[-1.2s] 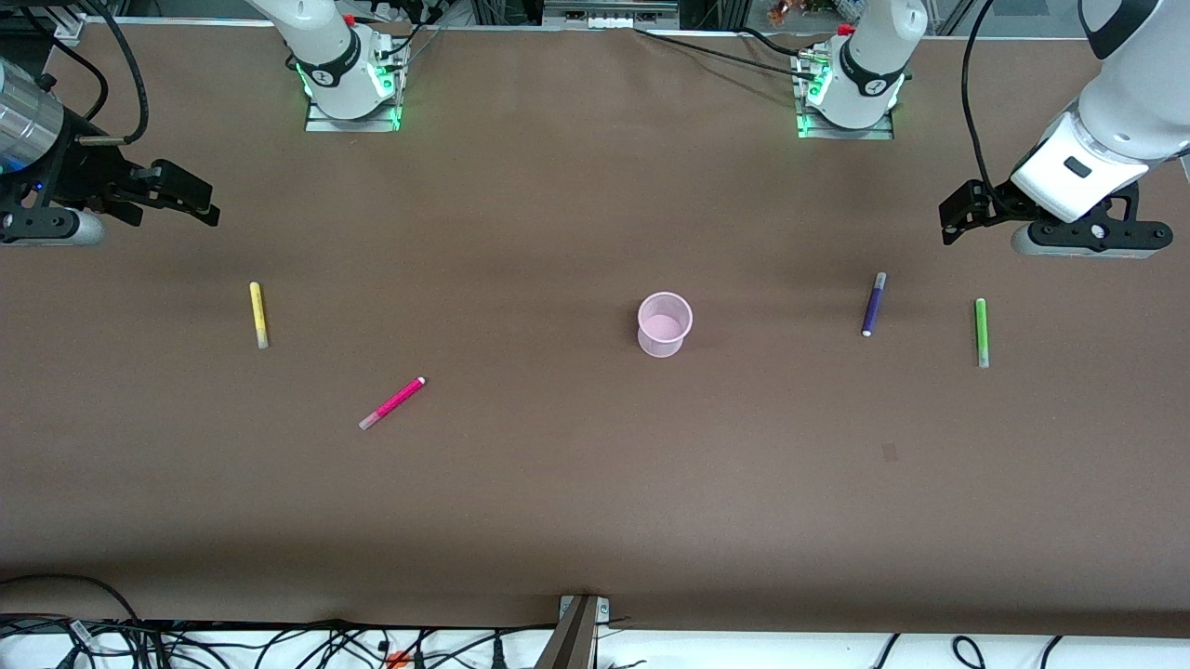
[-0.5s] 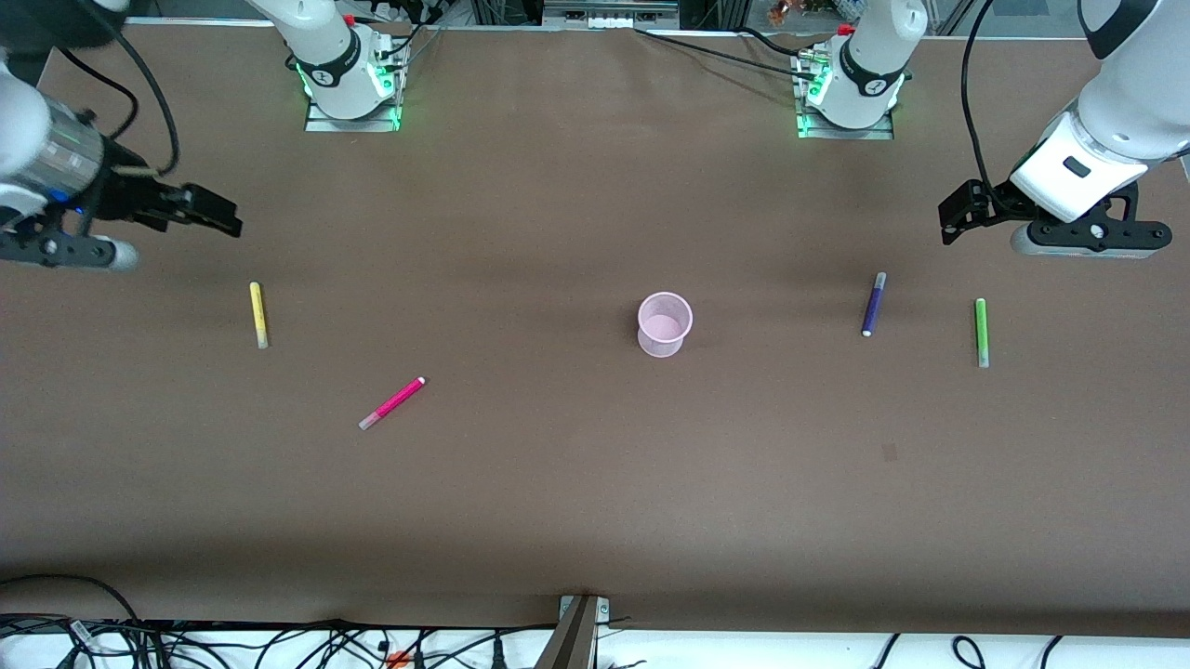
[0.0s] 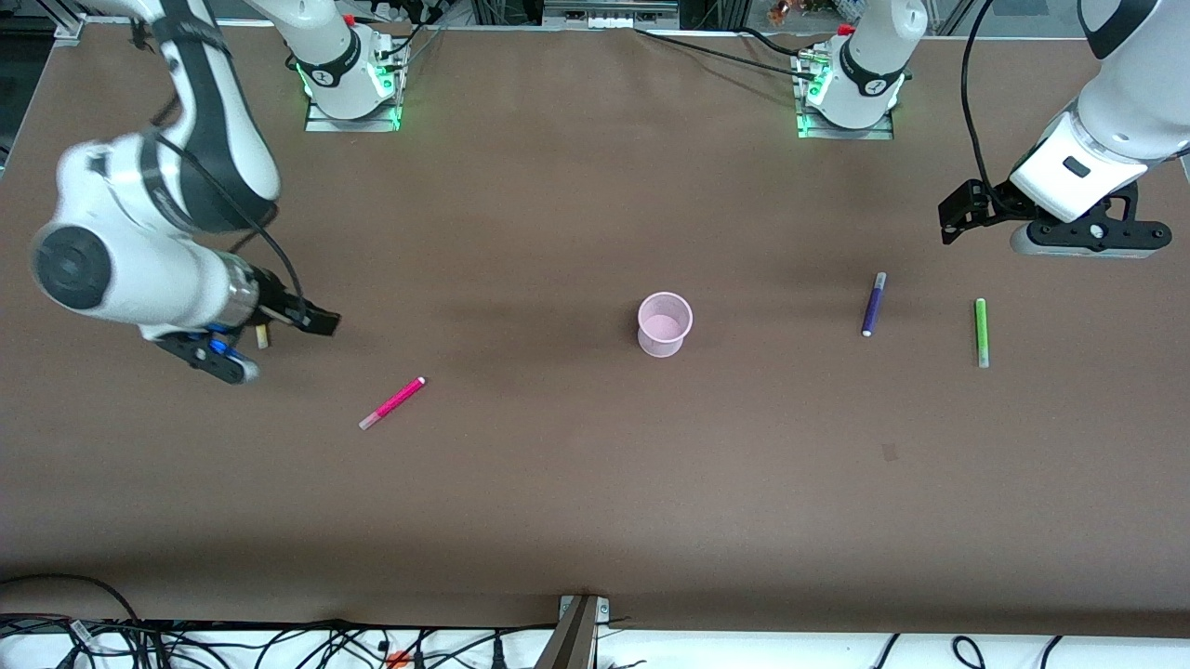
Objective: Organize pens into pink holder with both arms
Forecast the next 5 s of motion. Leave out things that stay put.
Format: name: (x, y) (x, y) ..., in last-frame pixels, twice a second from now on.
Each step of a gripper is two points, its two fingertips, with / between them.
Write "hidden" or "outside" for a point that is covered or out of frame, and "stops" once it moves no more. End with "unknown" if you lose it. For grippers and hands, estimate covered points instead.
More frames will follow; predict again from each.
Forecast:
pink pen: (392, 403) (392, 403) (392, 403) (411, 394) (452, 372) (540, 329) (640, 306) (684, 289) (677, 303) (672, 317) (671, 318)
purple pen: (874, 305) (874, 305) (874, 305) (874, 305) (874, 305) (874, 305) (874, 305) (874, 305) (886, 303) (899, 301) (869, 296)
robot's left gripper: (946, 236)/(1018, 240) (941, 239)/(1012, 242) (900, 274)/(962, 276) (881, 300)/(937, 306) (858, 312)/(910, 319) (850, 312)/(897, 323) (851, 314)/(887, 324) (860, 318)/(871, 321) (865, 322)/(874, 325) (890, 319)/(899, 324) (857, 298)/(862, 307)
robot's right gripper: (286, 295)/(335, 321) (372, 352)/(409, 381) (390, 376)/(420, 402) (405, 389)/(412, 395) (463, 356)/(469, 362) (553, 310)/(556, 319) (665, 285)/(667, 295) (701, 267)/(703, 276) (691, 276)/(693, 285) (674, 282)/(682, 312) (587, 321)/(615, 352)

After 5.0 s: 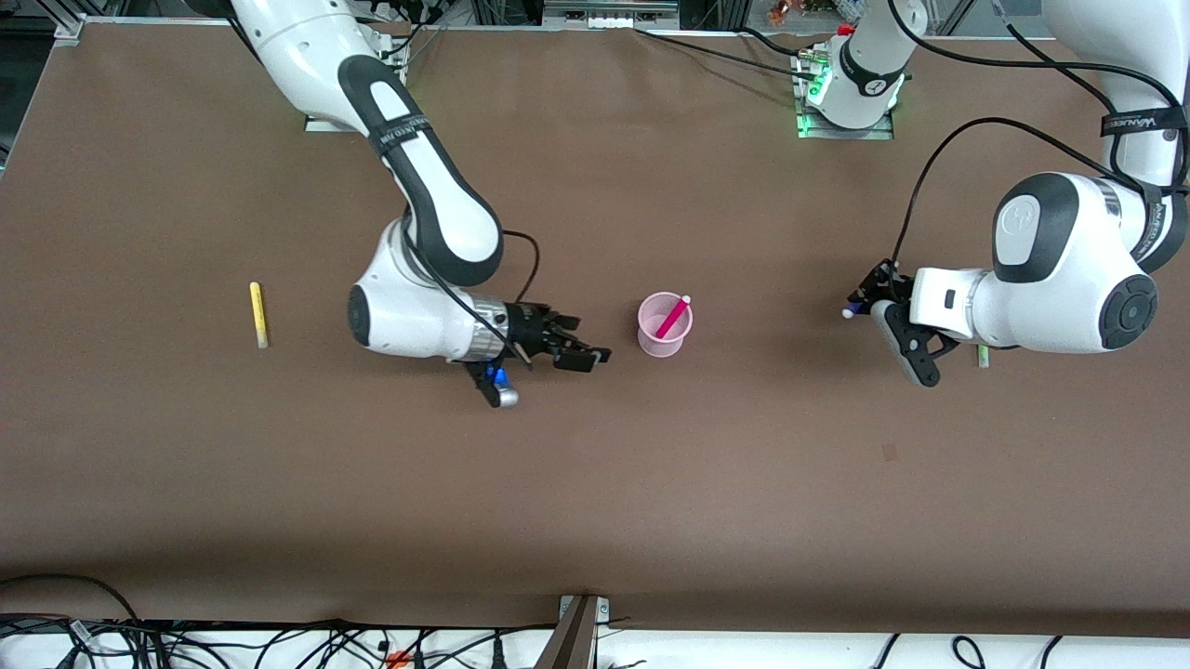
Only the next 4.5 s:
purple pen: (866, 295) (765, 301) (656, 324) stops
robot's left gripper: (851, 297)/(856, 306) (750, 293)/(751, 304) (645, 319)/(646, 330) (642, 321)/(642, 331) (637, 312)/(638, 330) (647, 269)/(650, 324) (726, 235)/(753, 286) (800, 220)/(861, 243) (967, 254)/(1040, 255) (979, 229)/(1051, 231)
robot's right gripper: (578, 325)/(607, 354) (451, 331)/(497, 347) (281, 281)/(340, 284) (205, 252)/(272, 246) (171, 256)/(245, 252) (162, 258)/(237, 254) (160, 259)/(236, 256) (163, 259)/(239, 256) (164, 259)/(240, 256) (173, 254)/(248, 251)

